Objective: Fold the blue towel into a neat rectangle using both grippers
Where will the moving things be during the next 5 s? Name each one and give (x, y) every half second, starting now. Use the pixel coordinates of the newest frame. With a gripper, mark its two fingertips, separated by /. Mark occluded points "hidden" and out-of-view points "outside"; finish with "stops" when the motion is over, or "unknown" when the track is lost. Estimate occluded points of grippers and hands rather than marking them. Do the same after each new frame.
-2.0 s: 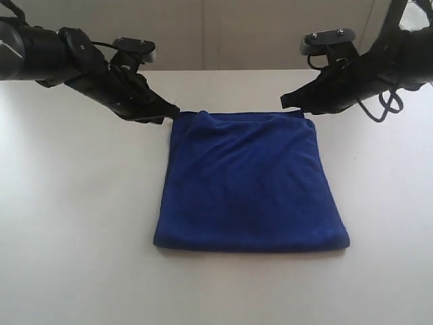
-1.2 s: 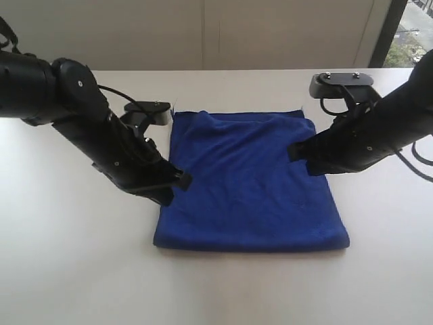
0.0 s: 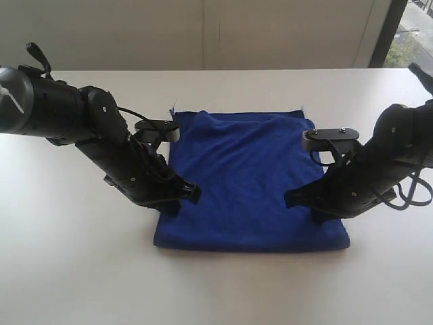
blue towel: (247, 184) (248, 187) (248, 187) (248, 187) (245, 192) (237, 196) stops
robot's left gripper: (176, 212)/(178, 212) (160, 230)/(162, 230) (160, 225)/(162, 226) (174, 220)/(176, 220) (170, 239)/(172, 239) (164, 206)/(166, 207) (150, 129)/(152, 129) (175, 121)/(177, 120) (187, 116)/(194, 114) (186, 126)/(199, 120) (186, 131)/(198, 127)
robot's right gripper: (314, 219)/(314, 219) (315, 229)/(315, 229) (314, 226)/(314, 226) (312, 204)/(313, 204) (312, 207)/(312, 207) (311, 193)/(311, 193) (326, 136)/(326, 136) (308, 124)/(322, 127) (305, 124)/(319, 126) (304, 130)/(318, 132) (304, 129)/(318, 131)

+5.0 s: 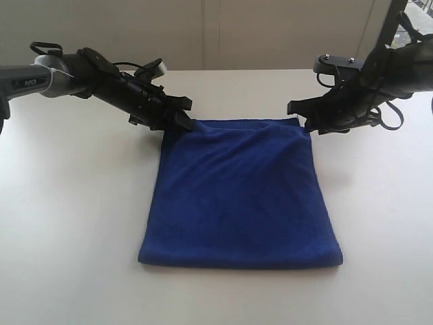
blue towel: (237, 196) (237, 196) (237, 195) (237, 195) (238, 189) (238, 184) (237, 181) (236, 179) (236, 177) (234, 176) (233, 175)
robot's left gripper: (186, 131)/(198, 127) (191, 127)/(193, 126) (192, 114)/(194, 114) (192, 115)/(194, 114) (184, 111)/(186, 111) (178, 102)/(180, 102) (177, 102)/(179, 103) (177, 102)/(179, 103) (176, 98)/(178, 98) (172, 93)/(174, 93) (172, 102)/(174, 102)
robot's right gripper: (304, 129)/(318, 131) (304, 129)/(318, 131) (298, 131)/(319, 136) (308, 134)/(308, 134) (309, 114)/(310, 114) (308, 105)/(308, 105) (306, 109)/(307, 109) (293, 92)/(293, 92) (294, 84)/(295, 84) (296, 91)/(296, 91) (296, 106)/(297, 106)

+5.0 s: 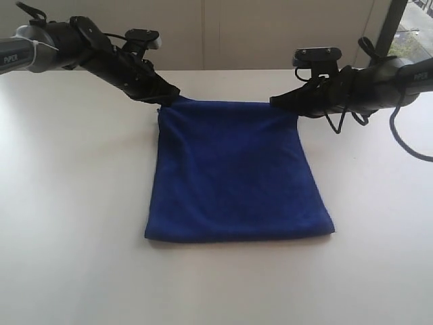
robot's left gripper: (172, 102)/(174, 102) (172, 102)/(174, 102) (172, 102)/(174, 102) (172, 102)/(174, 102) (170, 110)/(172, 110) (157, 105)/(182, 109) (159, 90)/(171, 93) (169, 106)/(171, 106) (185, 113)/(187, 113) (185, 114)/(188, 114) (183, 122)/(196, 123)
robot's right gripper: (296, 106)/(297, 106) (290, 105)/(304, 105) (292, 75)/(310, 75) (278, 107)/(278, 107) (275, 119)/(275, 119) (275, 119)/(275, 119) (275, 108)/(275, 108) stops

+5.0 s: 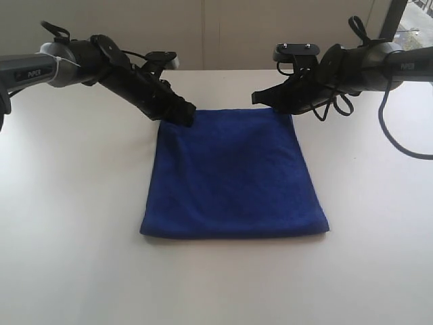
robot's left gripper: (183, 122)/(196, 123) (165, 99)/(179, 99) (164, 109)/(166, 109) (175, 114)/(177, 114) (181, 123)/(182, 123) (173, 120)/(189, 121) (177, 120)/(185, 120) (175, 111)/(177, 111) (172, 108)/(177, 109) (153, 110)/(171, 115) (148, 103)/(159, 106)

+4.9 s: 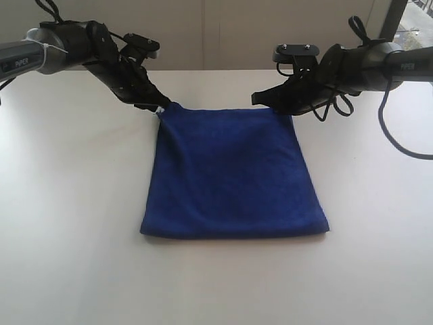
robot's left gripper: (149, 105)/(161, 108) (158, 113)/(169, 115) (178, 118)/(189, 121) (173, 113)/(184, 117) (148, 95)/(160, 97) (167, 101)/(178, 99) (160, 98)/(169, 94) (163, 97)/(171, 93) (163, 106)/(177, 98) (169, 111)/(182, 103) (172, 108)/(179, 102)
robot's right gripper: (274, 111)/(274, 111) (274, 111)/(274, 111) (274, 111)/(274, 111) (274, 111)/(274, 111) (274, 112)/(274, 112) (274, 112)/(274, 112) (273, 121)/(273, 121) stops

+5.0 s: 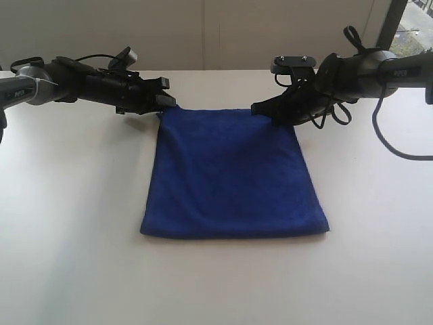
robot's left gripper: (172, 108)/(179, 102) (173, 103)/(180, 98) (170, 95)/(177, 92) (154, 104)/(168, 100) (167, 119)/(173, 116) (155, 121)/(162, 118) (154, 89)/(161, 87) (162, 135)/(164, 135) (155, 157)/(156, 157) (165, 145)/(167, 144) (159, 168)/(160, 167)
robot's right gripper: (273, 121)/(273, 121) (273, 121)/(273, 121) (273, 121)/(273, 121) (273, 121)/(273, 121) (273, 121)/(273, 121) (273, 121)/(273, 121) (273, 108)/(273, 108) (257, 122)/(257, 122) (258, 126)/(258, 126) stops

